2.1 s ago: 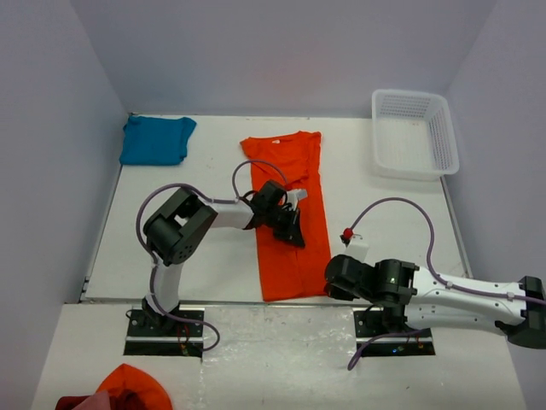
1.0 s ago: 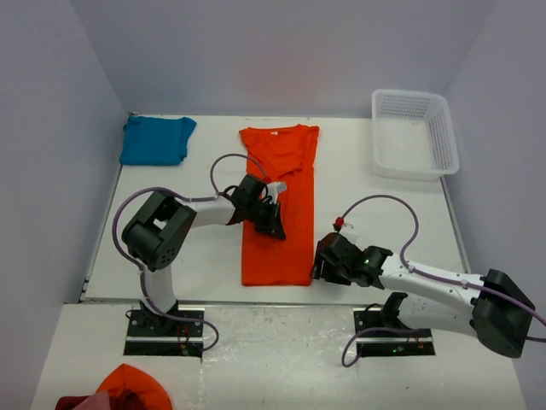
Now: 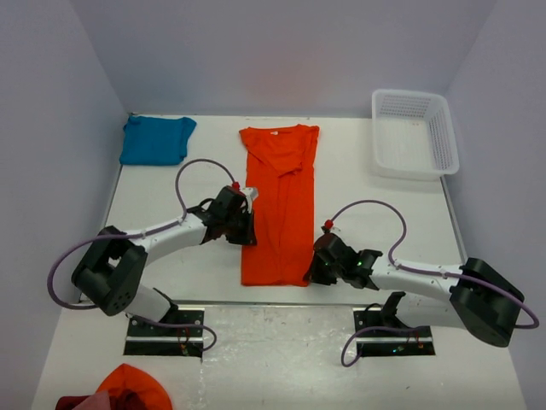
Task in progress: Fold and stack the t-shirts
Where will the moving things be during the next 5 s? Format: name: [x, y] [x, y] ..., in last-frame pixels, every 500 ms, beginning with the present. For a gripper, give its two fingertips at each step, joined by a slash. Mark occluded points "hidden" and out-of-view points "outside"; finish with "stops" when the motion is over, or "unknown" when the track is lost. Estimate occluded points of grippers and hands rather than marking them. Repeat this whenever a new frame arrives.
orange t-shirt: [279, 205] [279, 205] [280, 206] [280, 206] [278, 209] [280, 221] [282, 227] [283, 216] [283, 204] [283, 201] [282, 199]
robot's left gripper: [254, 243]/[256, 243] [237, 267]/[251, 268] [239, 279]/[251, 279] [245, 280]/[252, 280] [248, 285]/[248, 285] [241, 289]/[241, 289] [236, 293]/[236, 293] [259, 228]/[259, 228] [253, 208]/[253, 208] [264, 194]/[264, 194] [245, 183]/[261, 183]
robot's right gripper: [304, 279]/[304, 279] [309, 280]/[309, 280] [309, 280]/[309, 280] [310, 280]/[310, 280] [308, 283]/[308, 283] [312, 299]/[312, 299] [309, 310]/[309, 310] [318, 257]/[318, 257] [315, 222]/[315, 222] [312, 210]/[312, 210] [308, 188]/[324, 187]

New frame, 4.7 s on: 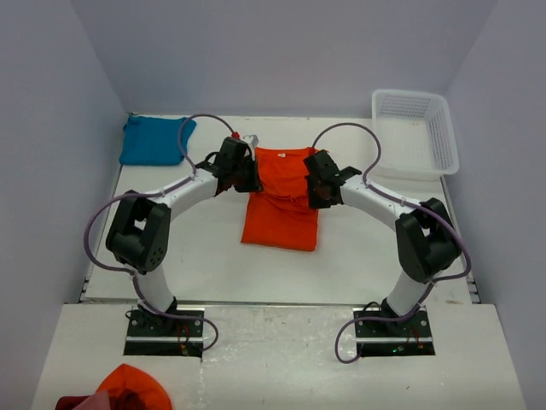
robot's left gripper: [262, 189]/[262, 189] [240, 170]/[259, 171] [275, 214]/[275, 214] [281, 200]/[281, 200] [269, 189]/[269, 189] [258, 186]/[258, 186] [252, 194]/[252, 194] [249, 183]/[249, 183] [243, 198]/[243, 198] [236, 216]/[236, 216] [234, 230]/[234, 230]
robot's right gripper: [314, 207]/[315, 207] [308, 178]/[324, 177] [317, 212]/[317, 212] [308, 207]/[308, 207] [305, 190]/[305, 190] [314, 183]/[325, 183] [319, 230]/[336, 231] [314, 244]/[329, 248] [309, 241]/[322, 246] stops

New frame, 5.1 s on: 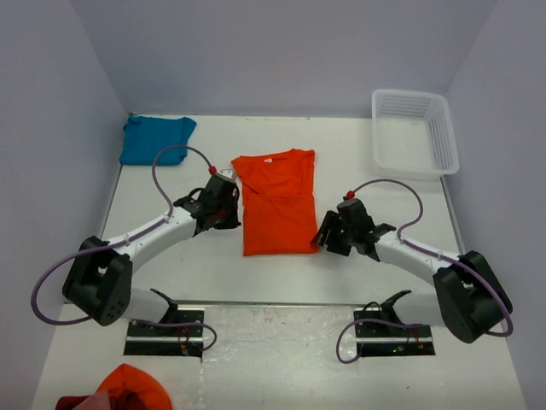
robot's left gripper: [237, 223]/[237, 223] [262, 228]/[262, 228] [265, 241]/[265, 241] [262, 251]/[262, 251] [262, 252]/[262, 252] [262, 251]/[262, 251] [259, 255]/[259, 255] stops
robot's right gripper: [312, 242]/[326, 248] [319, 237]/[319, 237] [313, 254]/[313, 254] [310, 256]/[310, 256] [308, 248]/[308, 248] [302, 249]/[302, 249] [321, 252]/[321, 252] [311, 245]/[330, 250] [304, 245]/[318, 250] [306, 244]/[315, 248] [309, 246]/[317, 250]

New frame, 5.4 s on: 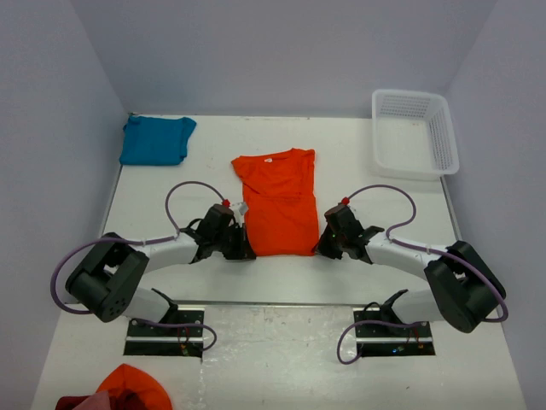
orange t-shirt: [279, 202] [279, 202] [280, 203] [281, 203] [280, 205] [275, 214] [268, 230] [267, 218] [266, 206] [264, 192] [263, 186]
robot's left gripper: [255, 256]/[255, 256] [228, 252]/[244, 250] [246, 252]/[261, 250] [249, 255]/[256, 254] [257, 254]/[257, 254] [244, 266]/[244, 266] [240, 284]/[240, 284] [241, 239]/[241, 239] [233, 197]/[233, 197] [231, 173]/[232, 173] [214, 140]/[228, 137]
robot's right gripper: [314, 251]/[314, 251] [314, 251]/[314, 251] [314, 251]/[314, 251] [315, 252]/[315, 252] [315, 252]/[315, 252] [313, 261]/[313, 261] [310, 276]/[310, 276] [309, 235]/[309, 235] [301, 185]/[301, 185] [287, 158]/[292, 158] [300, 153]/[308, 152]

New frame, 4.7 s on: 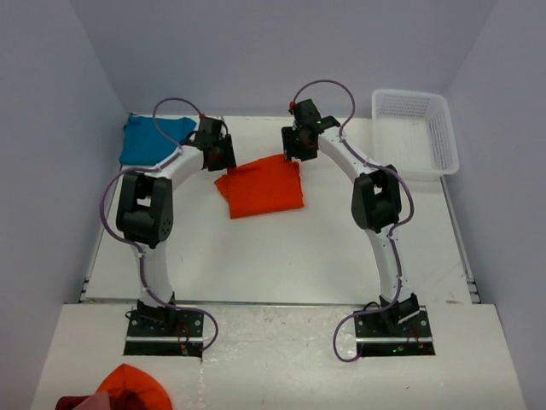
orange t-shirt: [263, 186] [263, 186] [263, 186] [263, 186] [258, 184] [257, 185] [258, 186] [258, 186] [256, 194] [256, 208] [256, 211]
robot's left gripper: [223, 167]/[235, 165] [236, 144]/[236, 144] [259, 173]/[259, 173] [247, 173]/[247, 173] [238, 169]/[238, 169] [236, 158]/[242, 155] [246, 167]/[246, 167] [251, 188]/[251, 188] [244, 201]/[244, 201] [245, 215]/[245, 215] [229, 198]/[245, 195]
robot's right gripper: [286, 161]/[301, 160] [299, 151]/[299, 151] [281, 160]/[281, 160] [281, 183]/[281, 183] [283, 187]/[283, 187] [287, 199]/[287, 199] [288, 195]/[288, 195] [277, 201]/[277, 201] [283, 217]/[283, 217] [284, 234]/[284, 234] [282, 227]/[289, 228]

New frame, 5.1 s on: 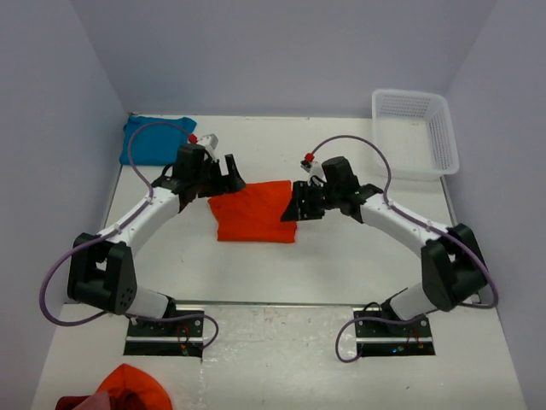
orange t-shirt: [256, 211] [256, 211] [256, 211] [257, 211] [293, 213] [270, 196] [229, 174] [207, 142] [193, 130] [181, 121] [177, 117]
robot's left gripper: [220, 190]/[245, 186] [202, 205]/[227, 199] [204, 210]/[227, 205] [214, 213]/[235, 209] [266, 212]/[266, 212] [250, 199]/[250, 199] [210, 156]/[210, 156] [191, 118]/[191, 118] [183, 110]/[183, 110] [171, 99]/[171, 99] [160, 101]/[160, 101]
robot's right gripper: [282, 220]/[291, 219] [296, 222]/[307, 217] [298, 229]/[309, 225] [298, 231]/[308, 227] [300, 233]/[310, 229] [305, 238]/[316, 234] [305, 240]/[316, 237] [304, 248]/[314, 245] [303, 251]/[314, 249] stops

